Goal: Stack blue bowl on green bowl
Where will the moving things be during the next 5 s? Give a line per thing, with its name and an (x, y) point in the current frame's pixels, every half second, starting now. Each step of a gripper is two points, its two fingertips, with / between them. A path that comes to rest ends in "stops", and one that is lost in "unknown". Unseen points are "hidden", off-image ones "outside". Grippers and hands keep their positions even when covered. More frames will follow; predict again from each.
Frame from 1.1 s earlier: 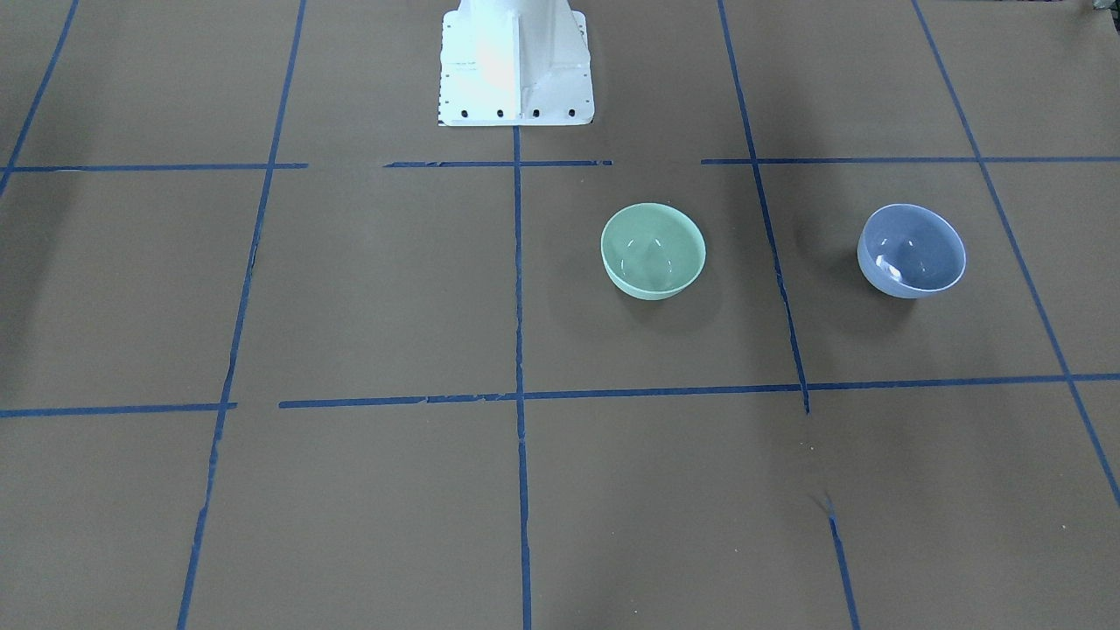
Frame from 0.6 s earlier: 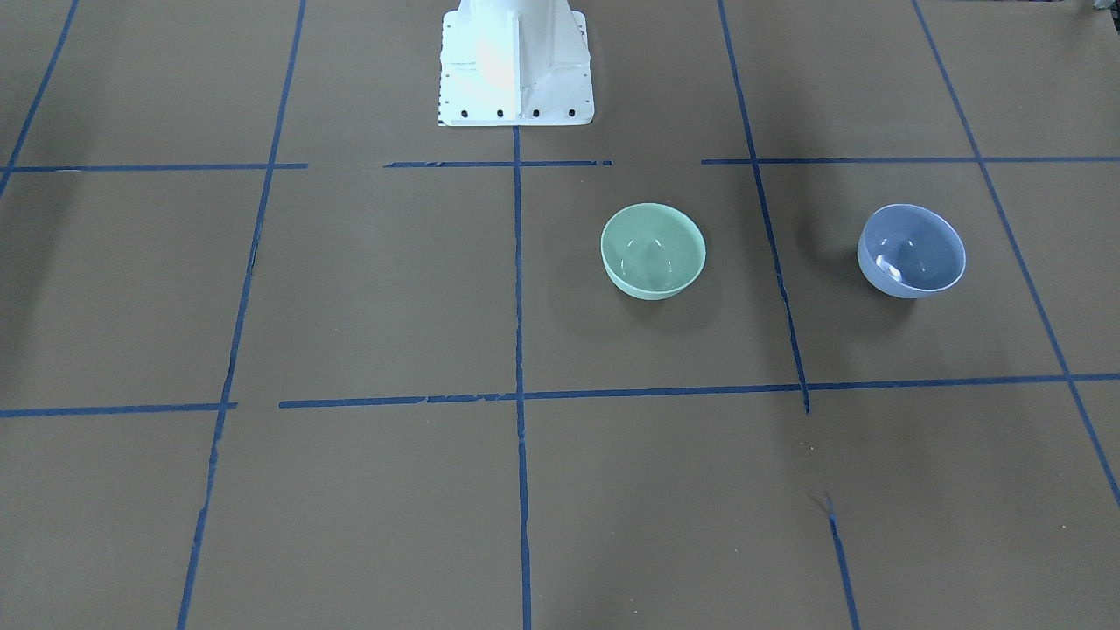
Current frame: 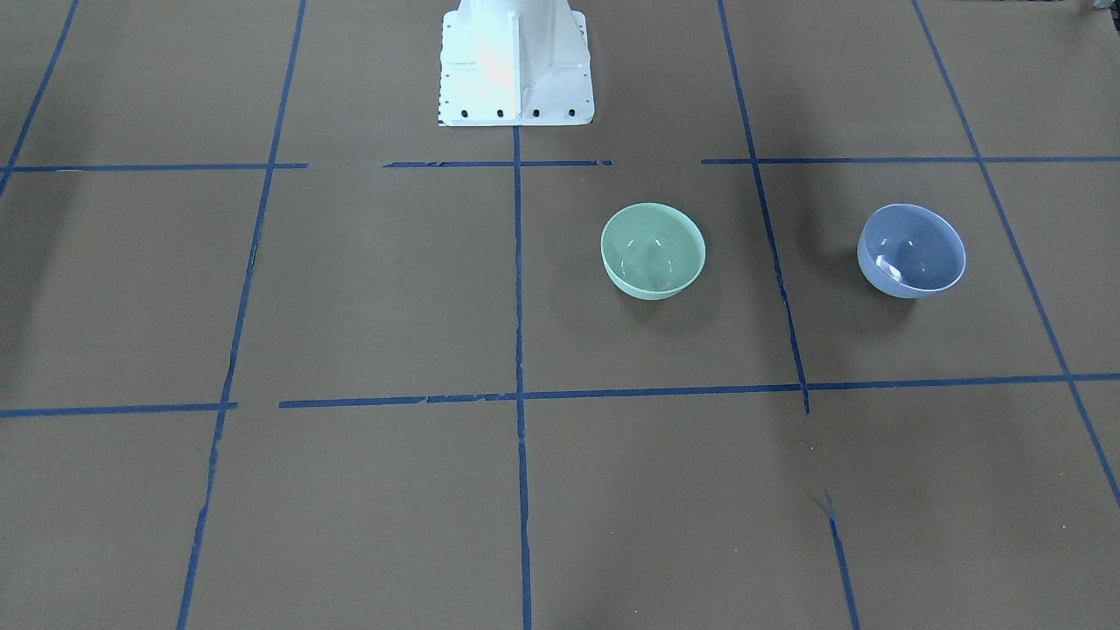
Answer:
blue bowl: (912, 250) (912, 250) (912, 250) (908, 246) (901, 239) (894, 231) (826, 227) (735, 223) (662, 223) (658, 232) (654, 241)
robot's left gripper: outside outside/(1074, 235) (1027, 250)/(971, 249) (985, 249)/(940, 250) (964, 250)/(954, 250) (948, 236)/(946, 236) (897, 209)/(895, 209) (755, 197)/(753, 197) (707, 211)/(704, 211) (699, 227)/(697, 228) (697, 228)/(695, 228)

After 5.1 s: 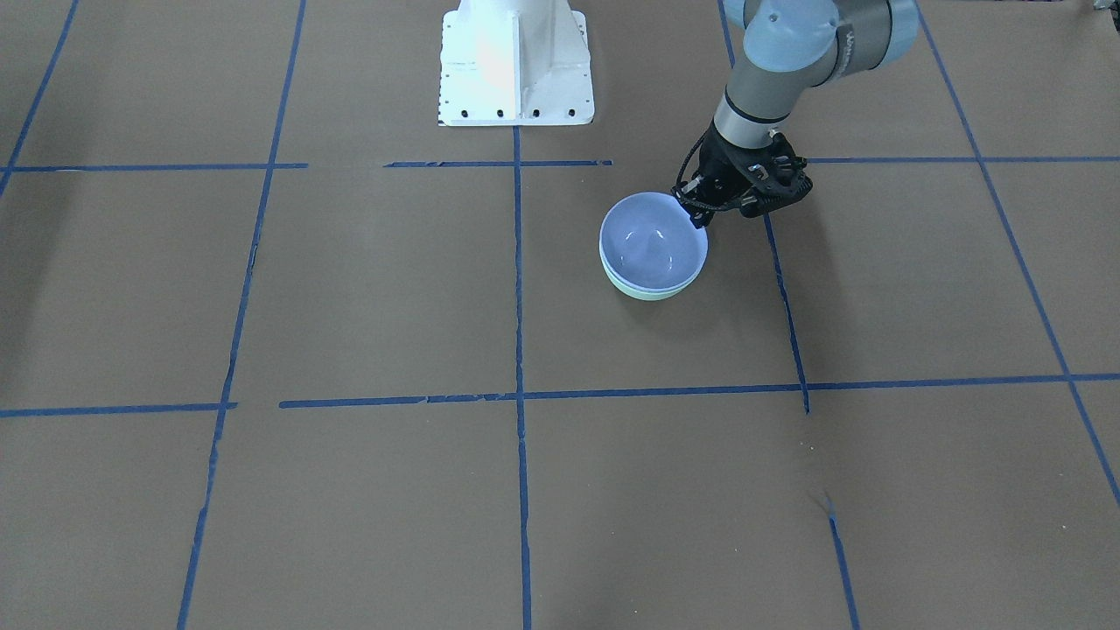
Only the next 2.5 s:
robot's left gripper: (696, 227)/(694, 228) (728, 217)/(686, 230) (921, 228)/(855, 229) outside/(1094, 206) outside outside

